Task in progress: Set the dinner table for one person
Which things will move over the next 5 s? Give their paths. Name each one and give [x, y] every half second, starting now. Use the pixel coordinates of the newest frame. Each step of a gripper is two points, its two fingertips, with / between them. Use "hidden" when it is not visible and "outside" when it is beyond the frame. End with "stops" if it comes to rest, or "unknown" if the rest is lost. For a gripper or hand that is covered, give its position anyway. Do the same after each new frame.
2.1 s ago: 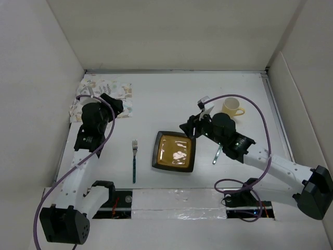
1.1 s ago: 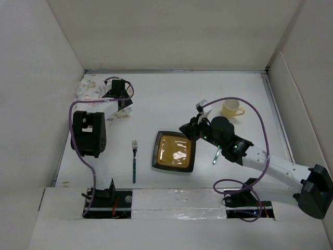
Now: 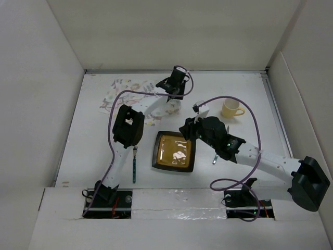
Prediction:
animal-print cloth placemat: [140, 100] [150, 101] [150, 101] [150, 101] [150, 101] [149, 100] [132, 95] [128, 94] stops
robot's left gripper: [172, 94]/[178, 95] [147, 98]/[156, 95] [125, 120]/[133, 116] [127, 121]/[134, 118] [130, 120]/[131, 120] [131, 103]/[133, 102] [95, 57]/[96, 56] [99, 61]/[100, 60] [99, 60]/[100, 59] [101, 61]/[102, 60] [104, 64]/[105, 63]
robot's right gripper: [179, 127]/[185, 125] [187, 116]/[187, 116] [184, 122]/[190, 122] [180, 119]/[185, 118] [178, 119]/[183, 118] [177, 119]/[182, 118] [162, 128]/[169, 125] [156, 122]/[165, 118] [162, 111]/[166, 110] [169, 111]/[169, 111] [167, 99]/[175, 98]

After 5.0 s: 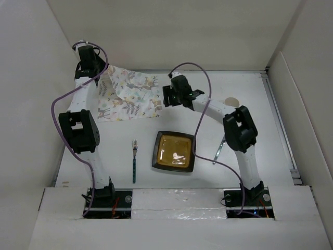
animal-print cloth placemat: [129, 95] [129, 95] [129, 95] [143, 99] [166, 98] [167, 98] [167, 98] [169, 98] stops
robot's left gripper: [104, 64]/[106, 63] [105, 65]/[106, 64] [105, 64]/[106, 63] [105, 65]/[106, 64] [112, 86]/[113, 85] [110, 97]/[115, 89] [120, 80]/[127, 78] [145, 93]/[156, 95] [163, 102]/[172, 106] [168, 103]/[174, 106] [170, 105]/[171, 106]
robot's right gripper: [164, 103]/[173, 101] [158, 114]/[164, 113] [161, 114]/[161, 114] [187, 85]/[187, 85] [198, 87]/[198, 87] [194, 125]/[202, 124] [191, 131]/[197, 130] [198, 124]/[198, 124] [202, 126]/[202, 126] stops

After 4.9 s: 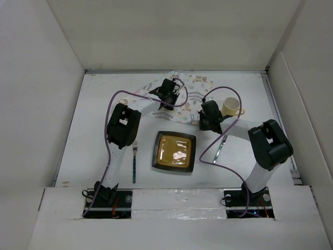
animal-print cloth placemat: [171, 98] [171, 98] [171, 98] [171, 98] [168, 97] [155, 101] [151, 105] [153, 104] [154, 104] [153, 102] [150, 95]
robot's left gripper: [170, 105]/[172, 107] [168, 105]/[169, 105] [170, 107]/[176, 109] [168, 106]/[169, 107] [143, 81]/[144, 81] [81, 74]/[96, 69] [102, 113]/[110, 108] [106, 135]/[113, 128] [109, 132]/[111, 129] [106, 112]/[107, 111] [82, 56]/[83, 55]
robot's right gripper: [202, 126]/[202, 126] [202, 125]/[202, 125] [202, 125]/[202, 125] [202, 125]/[202, 125] [203, 125]/[203, 125] [204, 125]/[204, 125] [205, 108]/[205, 108] [205, 112]/[205, 112] [205, 112]/[205, 112] [205, 109]/[205, 109] [226, 71]/[226, 71]

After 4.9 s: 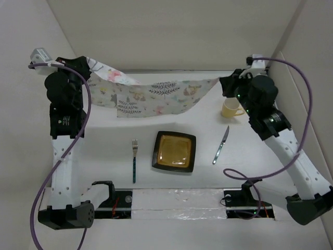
animal-print cloth placemat: [147, 94] [164, 99] [166, 84] [168, 90] [169, 104] [168, 107] stops
yellow mug: [232, 107] [232, 107] [232, 107] hidden hidden [232, 107] [232, 107] [232, 107] [232, 107] [228, 105] [215, 79]
robot's left gripper: [82, 57]/[83, 56] [98, 62]/[99, 61] [99, 47]/[100, 45] [117, 106]/[118, 105] [117, 123]/[118, 122] [114, 125]/[115, 124] [114, 125]/[118, 120] [128, 103]/[132, 102] [128, 111]/[133, 112] [126, 112]/[132, 113] [123, 111]/[130, 112]
robot's right gripper: [221, 77]/[221, 77] [226, 61]/[226, 61] [227, 51]/[227, 51] [218, 113]/[218, 113] [220, 126]/[220, 126] [222, 127]/[222, 127] [224, 123]/[224, 123] [241, 101]/[251, 104] [236, 99]/[246, 102] [233, 101]/[236, 101] [230, 85]/[230, 85]

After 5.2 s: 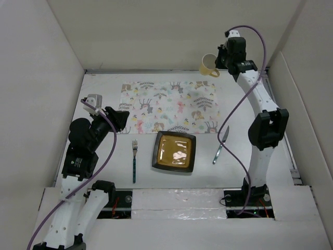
yellow mug: [209, 66] [205, 84] stops
square brown plate with black rim: [174, 152] [174, 152] [174, 152] [174, 152] [174, 152] [174, 152] [173, 152] [169, 153] [170, 142] [166, 117] [167, 105]
robot's right gripper: [218, 62]/[218, 62] [211, 79]/[211, 79] [213, 78]/[213, 78] [209, 76]/[216, 77] [217, 79]/[217, 79] [195, 151]/[203, 149] [186, 154]/[191, 154] [185, 152]/[185, 152] [182, 130]/[182, 130] [180, 105]/[180, 105] [182, 100]/[182, 100]

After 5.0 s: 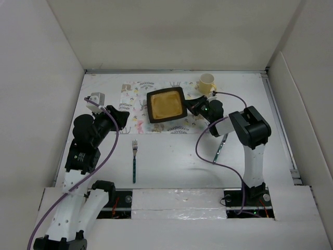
teal-handled knife: [221, 145] [221, 145] [221, 145] [221, 145] [221, 145] [222, 146] [222, 148] [213, 140] [199, 120] [197, 108] [197, 108]
robot's right gripper: [182, 101]/[182, 101] [184, 105]/[184, 105] [183, 105]/[185, 109] [190, 98]/[195, 102] [210, 114]/[211, 114] [220, 144]/[227, 147] [221, 150]/[222, 150] [220, 145]/[220, 145] [195, 121]/[195, 120] [197, 111]/[197, 111] [194, 110]/[201, 111]

